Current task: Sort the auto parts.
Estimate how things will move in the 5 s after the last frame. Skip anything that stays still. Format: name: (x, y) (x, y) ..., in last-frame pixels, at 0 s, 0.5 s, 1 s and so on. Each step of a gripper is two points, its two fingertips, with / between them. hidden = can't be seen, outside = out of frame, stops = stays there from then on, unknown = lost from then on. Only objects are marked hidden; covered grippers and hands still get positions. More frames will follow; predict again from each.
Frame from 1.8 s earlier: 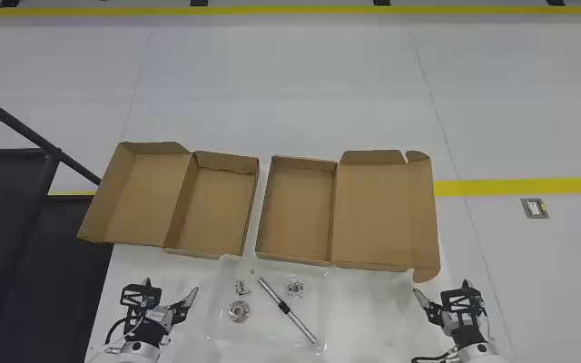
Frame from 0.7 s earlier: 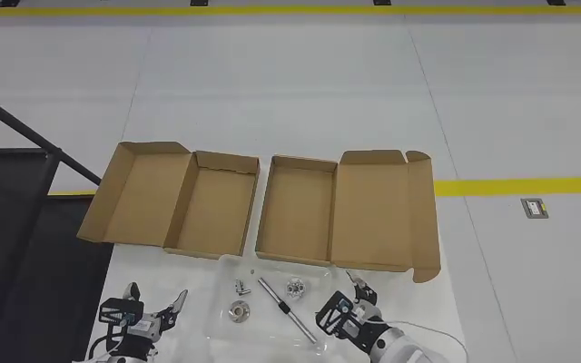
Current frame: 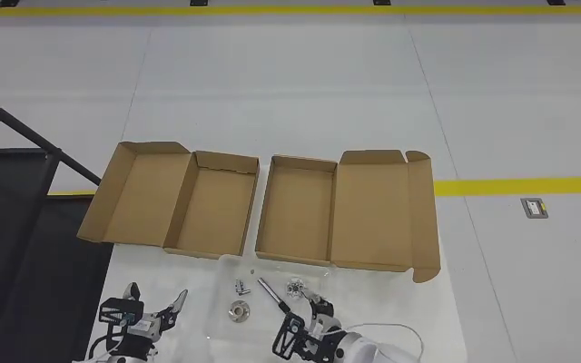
round silver perforated hub: (295, 288) (295, 288) (295, 288) hidden (282, 276) (265, 272) (266, 241) (272, 202) (283, 198) hidden hidden
robot's right gripper: (281, 348)/(308, 286) (271, 324)/(301, 274) (278, 314)/(310, 270) (283, 302)/(302, 278) (269, 300)/(284, 276) (253, 290)/(271, 261) (246, 246)/(269, 227) (256, 192)/(280, 184) (270, 202)/(293, 195) (274, 209)/(300, 203) (262, 206)/(307, 196)

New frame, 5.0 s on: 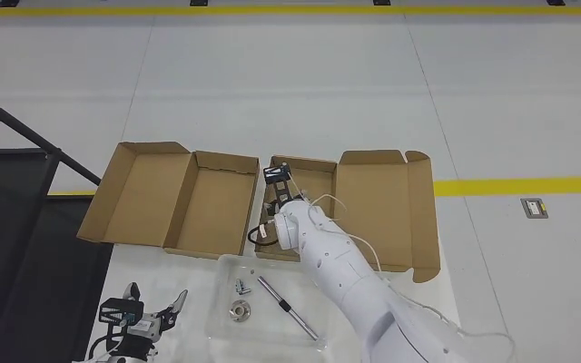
metal rod with black band: (288, 309) (288, 309) (288, 309) (288, 309) (288, 309) (288, 309) hidden hidden hidden hidden (271, 278)
robot's right gripper: (262, 206)/(307, 196) (243, 198)/(286, 181) (225, 220)/(268, 188) (265, 297)/(292, 242) (266, 300)/(292, 245) (269, 316)/(292, 273) (276, 315)/(294, 291) (275, 315)/(291, 295) (277, 314)/(291, 298) (279, 301)/(280, 300) (263, 275)/(264, 274)

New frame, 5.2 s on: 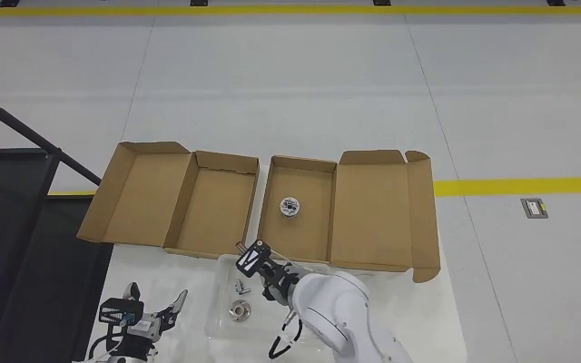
metal rod with black band: (271, 278) (271, 229) (301, 209) (308, 214) stops
robot's left gripper: (129, 285)/(188, 292) (128, 285)/(188, 292) (128, 285)/(188, 292) (128, 285)/(188, 292) (129, 285)/(188, 292) (128, 285)/(188, 292) (129, 285)/(188, 292) (131, 273)/(191, 291) (179, 250)/(214, 307) (209, 251)/(226, 315) (223, 255)/(231, 319)
robot's right gripper: (263, 275)/(264, 274) (269, 226)/(270, 226) (300, 204)/(301, 204) (306, 208)/(307, 208) (303, 205)/(318, 206) (289, 193)/(305, 193) (256, 233)/(295, 209) (242, 267)/(273, 219) (263, 334)/(281, 257) (268, 351)/(283, 270) (286, 311)/(322, 240)

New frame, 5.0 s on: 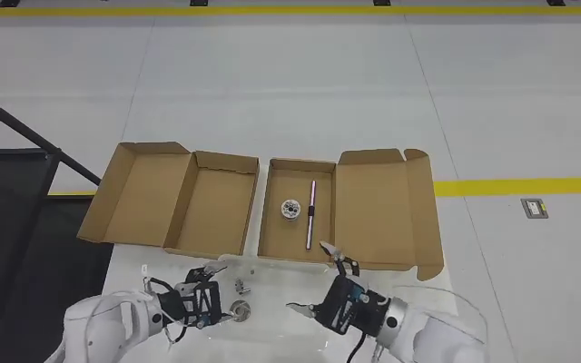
robot's left gripper: (223, 255)/(231, 319) (238, 261)/(224, 322) (238, 262)/(224, 323) (248, 275)/(215, 326) (265, 270)/(224, 311) (266, 271)/(226, 312) (266, 280)/(221, 314) (262, 282)/(224, 309) (259, 279)/(229, 301) (257, 279)/(241, 290) (256, 281)/(242, 291)
robot's right gripper: (286, 311)/(322, 240) (342, 306)/(394, 247) stops

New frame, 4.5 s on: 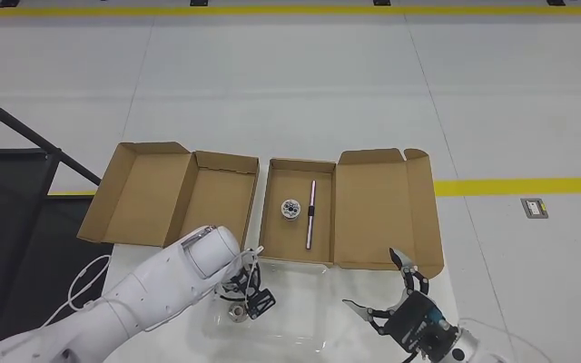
small metal fitting: hidden hidden hidden hidden hidden hidden hidden (226, 243) (201, 206) (207, 193) (219, 200)
robot's left gripper: (257, 279)/(241, 290) (256, 281)/(242, 291) (252, 278)/(234, 289) (256, 279)/(241, 289) (252, 281)/(239, 289) (254, 282)/(252, 283) (241, 261)/(240, 263) (233, 251)/(232, 253) (194, 201)/(195, 204) (206, 190)/(208, 192) (221, 201)/(222, 203)

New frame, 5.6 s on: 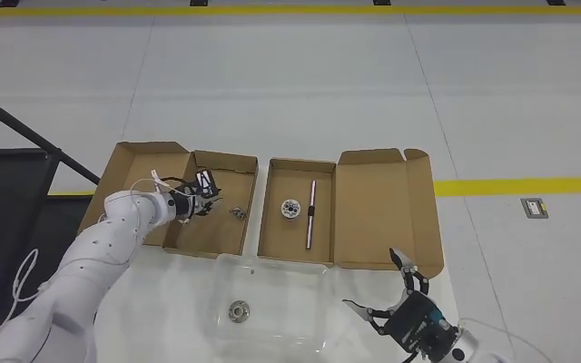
robot's left gripper: (219, 186)/(223, 199) (242, 194)/(240, 219) (272, 241)/(240, 291) (276, 255)/(238, 303) (272, 282)/(231, 311) (276, 285)/(229, 317) (264, 302)/(230, 324) (256, 308)/(233, 324) (253, 313)/(237, 325) (252, 311)/(234, 324) (245, 310)/(227, 323)

